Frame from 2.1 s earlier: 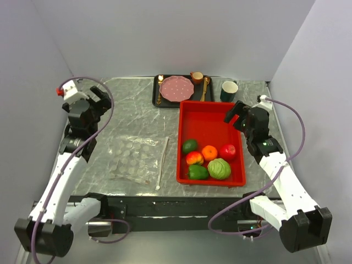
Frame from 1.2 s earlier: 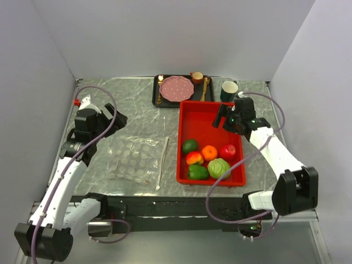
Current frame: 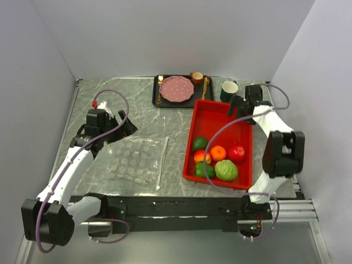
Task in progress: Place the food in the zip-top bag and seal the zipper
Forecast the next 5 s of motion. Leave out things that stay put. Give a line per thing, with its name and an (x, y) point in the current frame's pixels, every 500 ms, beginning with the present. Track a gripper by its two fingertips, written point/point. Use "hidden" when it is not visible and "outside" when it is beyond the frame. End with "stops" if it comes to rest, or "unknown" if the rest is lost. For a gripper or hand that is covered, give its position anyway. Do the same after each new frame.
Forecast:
robot's left gripper: (121, 135)/(136, 129) (139, 136)/(155, 133) (165, 152)/(180, 154) (176, 163)/(191, 166) (185, 164)/(200, 165) (191, 165)/(205, 166) (182, 150)/(198, 153) (150, 151)/(167, 151) (152, 155)/(165, 156) (160, 156)/(168, 157) (160, 158)/(167, 158)
robot's right gripper: (229, 116)/(246, 122) (241, 132)/(257, 142) (251, 132)/(264, 145) (246, 120)/(257, 133) (235, 108)/(247, 119) (233, 103)/(245, 114) (224, 104)/(240, 112) (222, 114)/(238, 122) (220, 119)/(236, 127) stops

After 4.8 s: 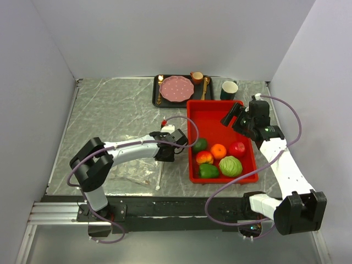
clear zip-top bag: (137, 161) (136, 161) (136, 161) (136, 161) (136, 159) (141, 150) (143, 147) stops
robot's left gripper: (161, 158)/(167, 158) (159, 159)/(164, 160) (159, 159)/(162, 159) (158, 160)/(161, 160) (158, 159)/(158, 159) (159, 144)/(159, 144) (158, 139)/(158, 139) (161, 138)/(161, 138) (162, 138)/(162, 138) (162, 138)/(162, 138) (147, 133)/(147, 133)
robot's right gripper: (221, 121)/(236, 129) (222, 121)/(236, 129) (222, 121)/(237, 129) (223, 122)/(238, 130) (221, 125)/(236, 133) (212, 125)/(218, 130) (196, 133)/(196, 133) (170, 137)/(171, 138) (166, 136)/(166, 137) (165, 142)/(165, 142) (167, 145)/(167, 145)

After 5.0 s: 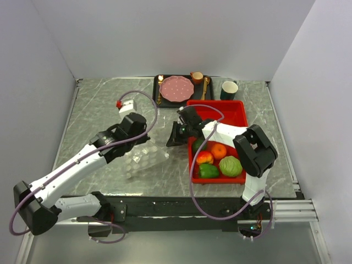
light green cabbage: (230, 166) (230, 166) (230, 166) (230, 166) (230, 166) (231, 167) (232, 168) (228, 167) (216, 151) (200, 130) (181, 136)
robot's left gripper: (146, 133)/(146, 133) (146, 134)/(146, 134) (148, 135)/(148, 135) (151, 135)/(151, 135) (152, 137)/(152, 137) (154, 137)/(154, 137) (156, 137)/(156, 137) (156, 137)/(156, 137) (156, 138)/(156, 138) (158, 138)/(158, 138) (159, 136)/(159, 136)
robot's right gripper: (167, 145)/(167, 145) (166, 142)/(167, 142) (173, 127)/(183, 129) (197, 134)/(211, 139) (217, 137)/(234, 145) (226, 154)/(242, 166) (225, 161)/(240, 172) (226, 163)/(234, 170) (225, 146)/(234, 152) (197, 126)/(205, 130) (176, 132)/(182, 135)

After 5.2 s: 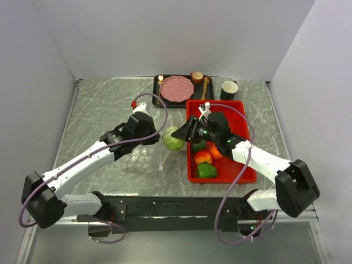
clear zip-top bag: (147, 146) (146, 145) (147, 145) (150, 145) (152, 144) (154, 145) (156, 145) (155, 145) (154, 146) stops
light green cabbage: (174, 138) (172, 137) (171, 136) (172, 136) (174, 138) (175, 139) (177, 140) (176, 140) (175, 144) (154, 146) (140, 146)
robot's left gripper: (159, 136)/(159, 136) (159, 135)/(159, 135) (160, 135)/(160, 135) (163, 133)/(163, 133) (164, 133)/(164, 133) (166, 132)/(166, 132) (166, 133)/(166, 133) (165, 132)/(165, 132) stops
robot's right gripper: (172, 134)/(178, 137) (169, 133)/(176, 136) (169, 131)/(175, 134) (167, 132)/(175, 135) (171, 135)/(180, 137) (171, 135)/(180, 136) (170, 136)/(185, 137) (169, 134)/(185, 136) (170, 132)/(185, 134) (170, 131)/(185, 134) (193, 124)/(208, 131)

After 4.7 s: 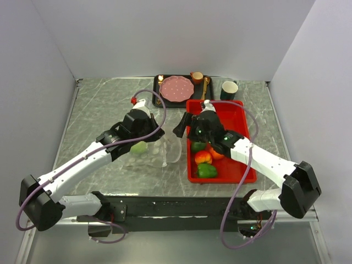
red-yellow mango: (203, 158) (203, 158) (200, 158) (201, 158) (201, 158) (202, 152) (201, 146) (186, 142) (173, 143) (168, 144) (161, 146)
robot's right gripper: (174, 130)/(190, 134) (206, 130)/(221, 139) (195, 147)/(210, 155) (195, 150)/(211, 157) (194, 154)/(210, 160) (195, 155)/(210, 160) (196, 141)/(211, 145) (177, 140)/(190, 142) (164, 142)/(177, 143) (161, 142)/(175, 142) (167, 137)/(182, 138)

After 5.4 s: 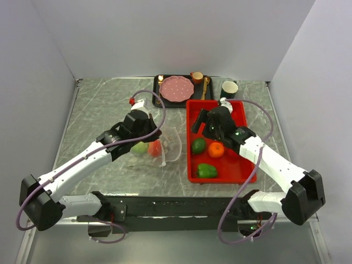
green bell pepper: (207, 171) (207, 171) (205, 172) (204, 172) (205, 171) (208, 170) (210, 169) (205, 164) (203, 161) (207, 167) (210, 170)
robot's right gripper: (193, 128)/(209, 133) (200, 153)/(217, 158) (197, 164)/(213, 168) (196, 167)/(213, 170) (198, 165)/(213, 168) (203, 160)/(220, 165) (204, 165)/(221, 169) (198, 161)/(215, 166) (195, 158)/(212, 163) (204, 157)/(220, 164) (204, 163)/(221, 168)

